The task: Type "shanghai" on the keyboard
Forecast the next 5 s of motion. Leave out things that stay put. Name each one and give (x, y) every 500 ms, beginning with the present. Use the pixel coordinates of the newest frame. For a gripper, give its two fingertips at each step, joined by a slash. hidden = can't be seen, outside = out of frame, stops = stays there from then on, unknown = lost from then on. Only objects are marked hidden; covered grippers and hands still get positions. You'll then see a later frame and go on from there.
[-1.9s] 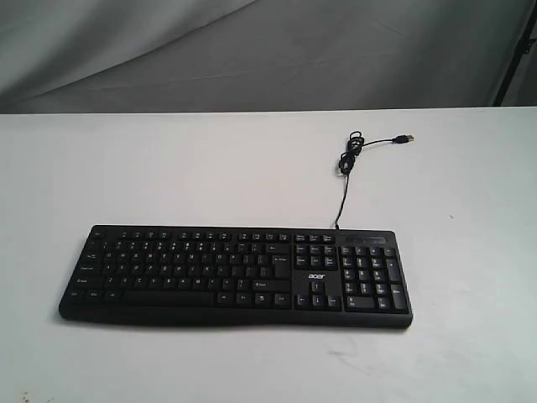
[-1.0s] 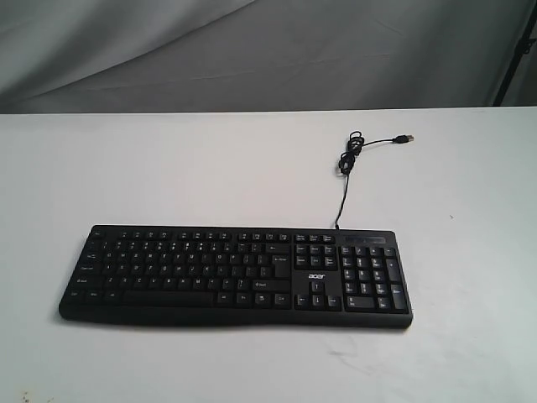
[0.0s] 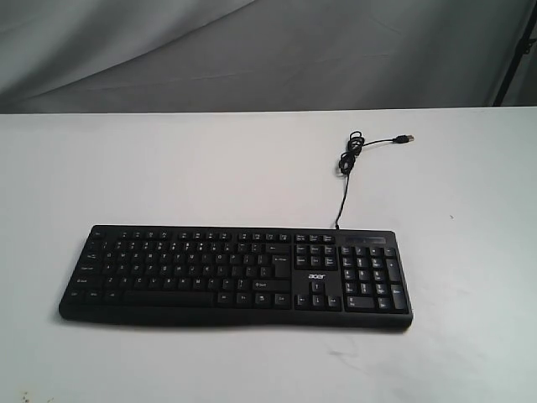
robot's right gripper: outside outside (291, 104)/(291, 104) (132, 205)/(132, 205) (117, 250)/(117, 250) (113, 261)/(113, 261) (112, 262)/(112, 262) (114, 266)/(114, 266) (132, 247)/(132, 247) (168, 262)/(168, 262) (177, 260)/(177, 260)

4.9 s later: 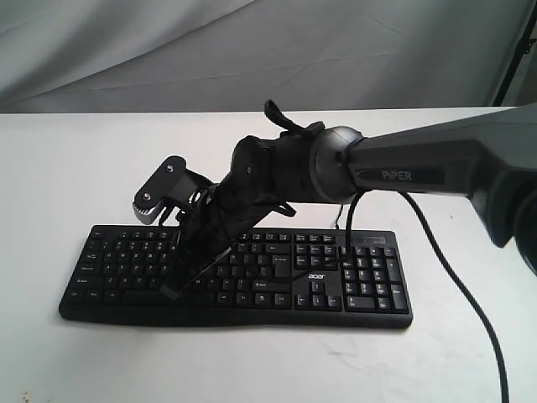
robot's right gripper: (178, 260)/(178, 260) (170, 261)/(170, 261) (172, 268)/(172, 268) (91, 256)/(91, 256) (95, 261)/(95, 261) (101, 259)/(101, 259) (99, 268)/(99, 268) (109, 242)/(109, 242) (163, 266)/(163, 266) (179, 271)/(179, 271) (178, 281)/(178, 281)

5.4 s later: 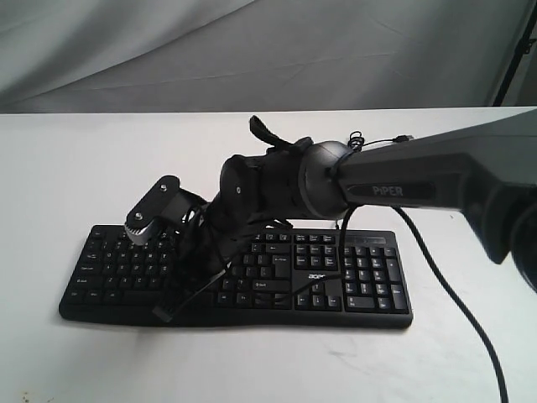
robot's right gripper: (177, 282)/(177, 282) (156, 267)/(156, 267) (157, 265)/(157, 265) (159, 268)/(159, 268) (159, 251)/(159, 251) (171, 260)/(171, 260) (170, 262)/(170, 262) (170, 267)/(170, 267) (151, 238)/(151, 238) (95, 254)/(95, 254) (99, 267)/(99, 267)

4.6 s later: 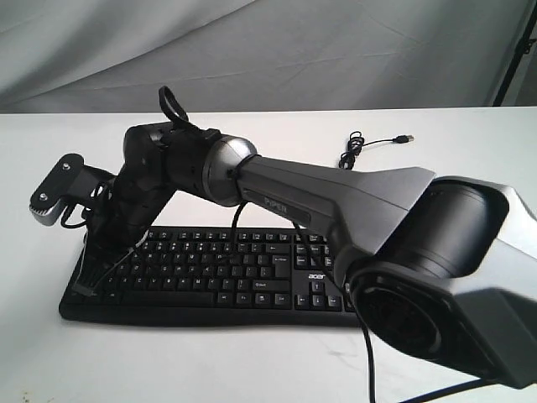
robot's right gripper: (95, 258)/(95, 258) (98, 267)/(98, 267) (98, 271)/(98, 271) (109, 243)/(109, 243) (187, 243)/(187, 243) (191, 252)/(191, 252) (196, 255)/(196, 255) (200, 258)/(200, 258) (197, 247)/(197, 247) (204, 167)/(204, 167) (289, 40)/(289, 40)

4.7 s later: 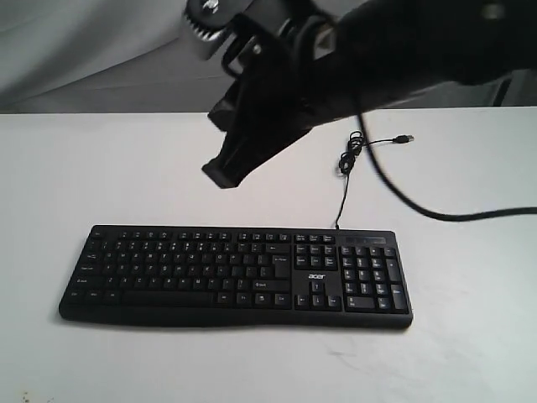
robot's right gripper: (221, 116)/(221, 116) outside outside outside stops

